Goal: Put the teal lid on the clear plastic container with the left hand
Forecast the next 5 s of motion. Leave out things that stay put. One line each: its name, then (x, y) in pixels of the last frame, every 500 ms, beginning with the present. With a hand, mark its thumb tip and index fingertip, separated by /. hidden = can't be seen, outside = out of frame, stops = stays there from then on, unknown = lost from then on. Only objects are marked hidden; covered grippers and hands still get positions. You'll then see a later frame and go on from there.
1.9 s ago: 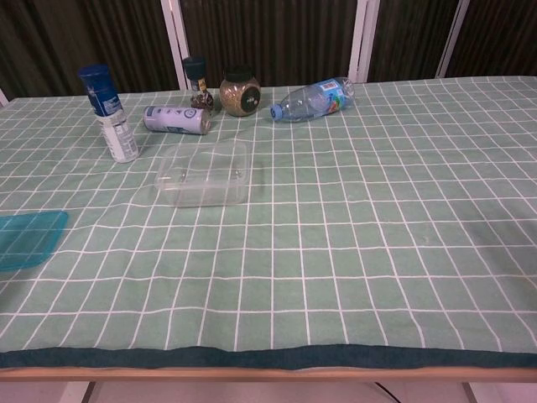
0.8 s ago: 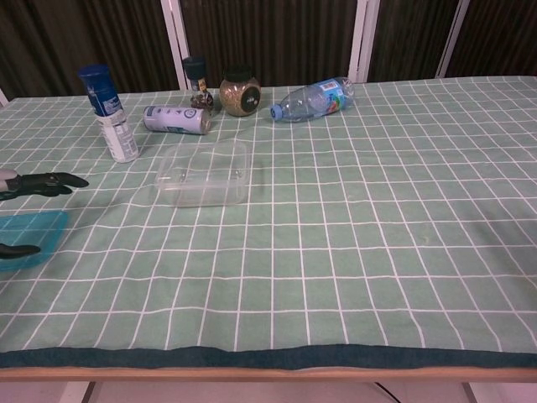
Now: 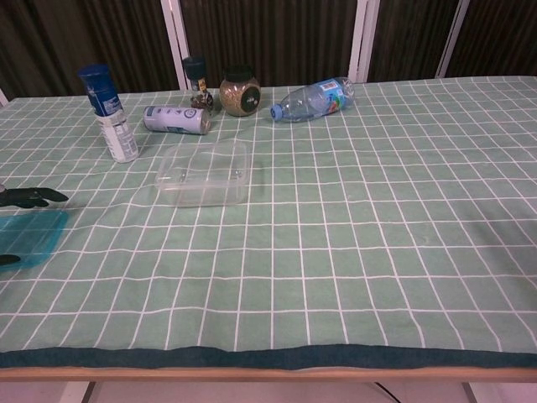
teal plastic lid: (10, 241) (10, 241) (9, 240) (7, 238) (6, 240) (3, 233) (6, 193) (77, 143) (128, 145) (150, 144) (172, 155)
left robot hand: (21, 259)/(69, 199) (20, 264)/(68, 205) (17, 265)/(64, 207) (16, 263)/(60, 207) (12, 266)/(57, 207) (7, 259)/(53, 197) (8, 222)/(58, 157) (86, 166)/(133, 108) (141, 165)/(175, 113) (169, 160)/(194, 113) (192, 172)/(215, 125)

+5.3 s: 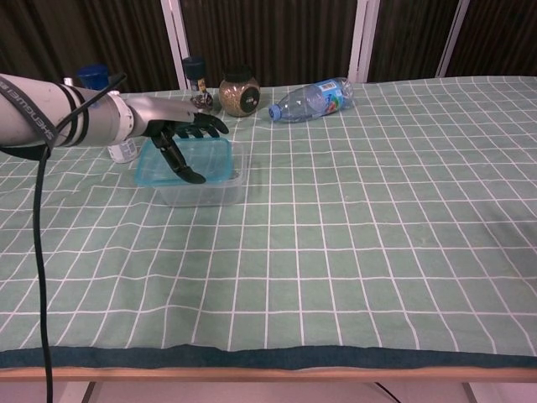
teal plastic lid: (185, 161) (191, 163) (195, 163) (199, 163) (200, 163) (197, 163) stops
left robot hand: (206, 180)/(228, 132) (212, 181)/(234, 133) (216, 182)/(238, 134) (219, 183)/(242, 136) (221, 183)/(244, 136) (218, 183)/(241, 136) (216, 186)/(238, 139) (217, 186)/(240, 140) (215, 187)/(240, 140) (207, 176)/(238, 123) (180, 162)/(216, 119)

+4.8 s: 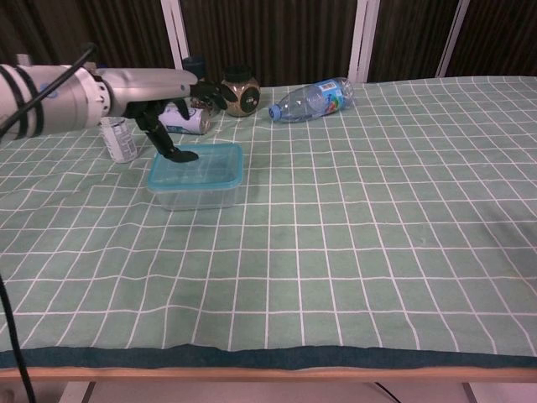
left robot hand: (198, 156)/(237, 100) (152, 171)/(185, 147) (164, 168)/(197, 141) (182, 163)/(214, 133) (177, 173)/(208, 143) (175, 178)/(207, 147) (175, 170)/(211, 137) (157, 183)/(198, 146) (158, 195)/(200, 159) (157, 198)/(199, 162) (159, 200)/(201, 164)

